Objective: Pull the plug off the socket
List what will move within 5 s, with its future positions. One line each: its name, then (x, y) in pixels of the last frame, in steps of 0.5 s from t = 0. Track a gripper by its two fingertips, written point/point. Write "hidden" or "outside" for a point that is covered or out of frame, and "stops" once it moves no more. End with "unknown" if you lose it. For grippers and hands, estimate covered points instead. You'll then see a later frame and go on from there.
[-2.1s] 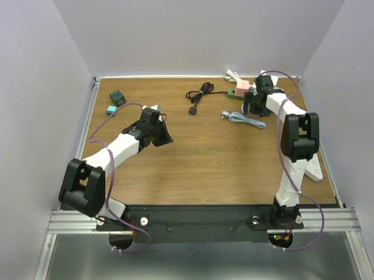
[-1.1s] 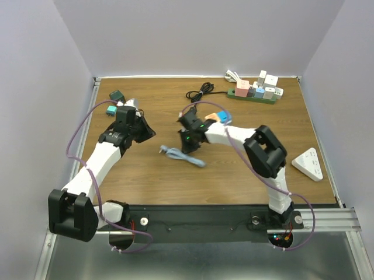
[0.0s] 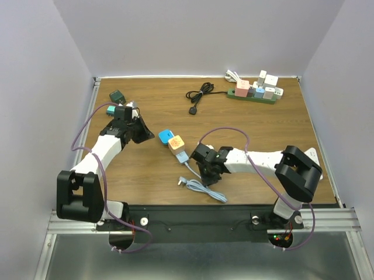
light blue power strip: (175, 148) (177, 147) (177, 147) (177, 147) (177, 146) (177, 144) (174, 143) (169, 141) (167, 140) (174, 142) (177, 143)
bright blue square plug: (166, 137) (165, 139) (165, 139) (166, 138) (167, 135) (168, 132) (166, 130) (160, 127) (158, 127) (165, 127) hidden
orange cube plug: (176, 145) (178, 143) (178, 143) (178, 143) (178, 142) (177, 141) (175, 139) (170, 137) (168, 137) (175, 139) (178, 140)
light blue bundled cord: (203, 190) (219, 178) (219, 178) (218, 178) (217, 178) (216, 177) (213, 177) (208, 174) (207, 173) (213, 176) (216, 178)
robot's left gripper: (153, 136)/(153, 136) (156, 138)/(156, 138) (152, 141)/(163, 134) (154, 142)/(164, 134) (162, 145)/(171, 138) (168, 136)/(171, 134) (166, 134)/(169, 131) (163, 131)/(166, 129) (158, 130)/(161, 127) (164, 130)/(167, 127) (171, 133)/(174, 131)
robot's right gripper: (205, 183)/(210, 182) (211, 169)/(231, 165) (184, 151)/(202, 144) (175, 149)/(187, 142) (174, 149)/(184, 143) (176, 148)/(187, 142) (174, 146)/(185, 141) (171, 145)/(182, 139) (166, 145)/(177, 140) (173, 145)/(184, 139) (181, 149)/(191, 142)

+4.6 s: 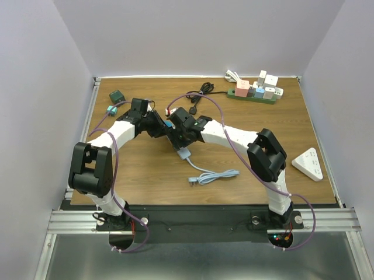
light blue power strip: (176, 142) (178, 144) (178, 144) (178, 144) (179, 144) (181, 145) (188, 147) (192, 148) stops
bright blue square plug: (167, 127) hidden hidden (123, 85) (121, 103) (123, 109) stops
orange cube plug: (176, 139) (178, 140) (179, 141) (179, 141) (179, 141) (182, 142) (189, 144) (194, 146) stops
light blue bundled cord: (214, 177) (216, 178) (217, 178) (217, 178) (218, 179) (219, 180) (222, 184) stops
robot's left gripper: (167, 132)/(170, 130) (171, 132)/(174, 130) (171, 122)/(173, 120) (124, 88)/(126, 85) (118, 107)/(123, 98) (132, 119)/(141, 109) (177, 139)/(179, 138) (179, 143)/(183, 141) (175, 144)/(187, 139) (177, 135)/(183, 132) (195, 126)/(195, 126)
robot's right gripper: (178, 147)/(189, 141) (181, 150)/(191, 142) (180, 150)/(190, 143) (179, 150)/(189, 144) (179, 150)/(190, 144) (179, 150)/(190, 144) (189, 150)/(201, 148) (193, 158)/(208, 154) (192, 158)/(208, 153) (190, 153)/(206, 148) (192, 142)/(206, 139)

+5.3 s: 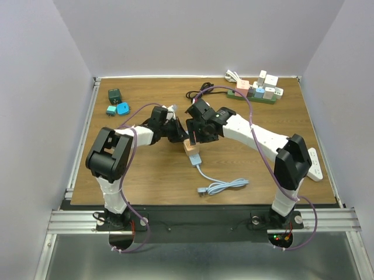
light blue power strip: (191, 149) (191, 149) (192, 149) (194, 150) (195, 152) (197, 154) (198, 162) stops
orange cube plug: (191, 146) (192, 147) (193, 147) (195, 147) (197, 147) (199, 147) (203, 145) (196, 139) (185, 134) (183, 128) (182, 127)
light blue bundled cord: (223, 186) (223, 186) (224, 187) (226, 187) (228, 188) (230, 188) (236, 194) (239, 197) stops
robot's left gripper: (190, 139)/(190, 139) (188, 140)/(188, 140) (188, 140)/(188, 140) (192, 139)/(192, 139) (194, 141)/(194, 141) (191, 142)/(191, 142) (190, 146)/(190, 146) (178, 143)/(184, 140) (161, 140)/(172, 135) (163, 137)/(175, 132) (165, 127)/(177, 122)
robot's right gripper: (193, 143)/(208, 140) (189, 145)/(205, 141) (189, 151)/(201, 147) (192, 149)/(205, 145) (192, 153)/(204, 149) (194, 149)/(206, 145) (198, 149)/(211, 146) (193, 137)/(206, 134) (178, 137)/(195, 132) (190, 132)/(210, 128) (191, 171)/(209, 162)

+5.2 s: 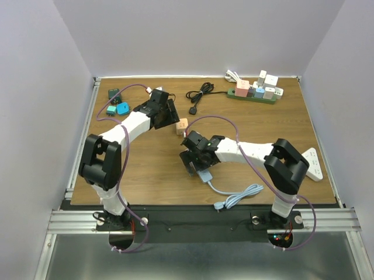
light blue power strip: (199, 164) (199, 165) (220, 154) (250, 139) (292, 131) (304, 132) stops
orange cube plug: (182, 127) (182, 127) (170, 123) (153, 119) (130, 120) (121, 120) (119, 121) (118, 120) hidden hidden hidden
light blue bundled cord: (239, 197) (239, 197) (241, 193) (245, 187) (260, 166) (272, 163) (272, 163) (272, 163) (273, 164) (277, 165) (279, 166)
robot's left gripper: (165, 125)/(178, 121) (172, 126)/(188, 125) (174, 132)/(185, 132) (146, 125)/(159, 123) (125, 126)/(138, 122) (111, 129)/(123, 123) (111, 126)/(126, 118) (118, 111)/(135, 103) (144, 127)/(160, 121) (145, 126)/(160, 120) (145, 129)/(160, 124)
robot's right gripper: (191, 172)/(207, 165) (196, 171)/(205, 168) (196, 170)/(205, 167) (245, 142)/(254, 146) (286, 136)/(293, 141) (299, 134)/(306, 139) (289, 123)/(305, 134) (262, 121)/(262, 121) (256, 162)/(256, 162) (276, 165)/(276, 165) (275, 142)/(275, 142)

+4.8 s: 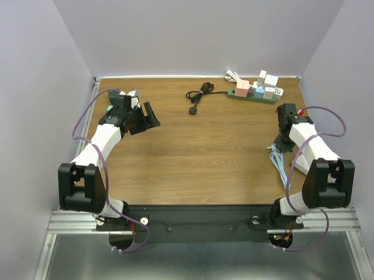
green power strip: (251, 97) (251, 97) (251, 97) (251, 97) (251, 97) (251, 97) (238, 105) (221, 132) (214, 143) (209, 147) (193, 155)
pink cube plug: (242, 88) (242, 88) (242, 88) (242, 88) (242, 88) (241, 89) (227, 98) (205, 131) (196, 141) (192, 142) (179, 144)
small black plug: (251, 93) (251, 93) (251, 93) (251, 93) (251, 93) (251, 93) (236, 102) (215, 135) (206, 146) (200, 149) (185, 153)
small pale blue plug: (259, 93) (259, 93) (259, 93) (259, 93) (259, 93) (259, 93) (245, 103) (222, 140) (213, 153) (205, 157) (186, 162)
white plug: (269, 93) (269, 93) hidden (269, 93) (269, 93) (268, 94) (255, 104) (230, 146) (219, 162) (209, 166) (186, 173)
black bundled cord: (200, 95) (200, 95) (200, 95) (200, 95) (200, 95) (200, 95) (185, 101) (174, 110) stops
robot's right gripper: (283, 151)/(283, 151) (268, 87)/(281, 97) (252, 80)/(262, 95) (245, 73)/(251, 88) (250, 67)/(256, 73) (243, 80)/(247, 83) (229, 89)/(232, 91) (209, 116)/(213, 119) (230, 110)/(233, 112) (221, 144)/(222, 144) (202, 152)/(207, 153)

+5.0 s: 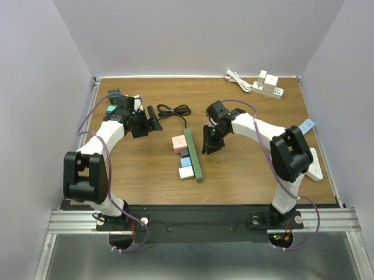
green power strip: (193, 155) (193, 155) (193, 154) (193, 154) (193, 154) (190, 155) (188, 156) (188, 157) (188, 157) (184, 152) (181, 147)
pink cube plug: (179, 144) (179, 144) (179, 144) (179, 143) (178, 142) (178, 141) (177, 140) (177, 141) (178, 141) (177, 134) (178, 129)
small black plug: (185, 153) (185, 153) (185, 153) (184, 152) (183, 151) (181, 151) (179, 151) (179, 151) (180, 152) (178, 146) (177, 141)
small pale blue plug: (186, 162) (186, 162) (186, 162) (186, 161) (185, 160) (182, 159) (179, 159) (179, 160) (179, 160) (178, 154) (176, 149)
white plug: (186, 173) (186, 173) (186, 172) (186, 171) (186, 170) (182, 170) (179, 170) (179, 170) (179, 170) (177, 165) (176, 160)
robot's left gripper: (147, 134)/(162, 128) (142, 126)/(156, 120) (138, 130)/(152, 124) (137, 134)/(152, 126) (140, 140)/(154, 133) (156, 139)/(170, 133) (163, 131)/(179, 127) (165, 137)/(181, 133) (173, 143)/(185, 139) (171, 141)/(183, 137) (171, 131)/(184, 129)
robot's right gripper: (202, 152)/(207, 153) (194, 148)/(206, 146) (192, 152)/(203, 148) (192, 155)/(198, 153) (192, 154)/(196, 154) (187, 157)/(191, 158) (186, 158)/(190, 159) (186, 158)/(190, 159) (187, 159)/(190, 160) (184, 157)/(196, 162) (195, 149)/(208, 153)

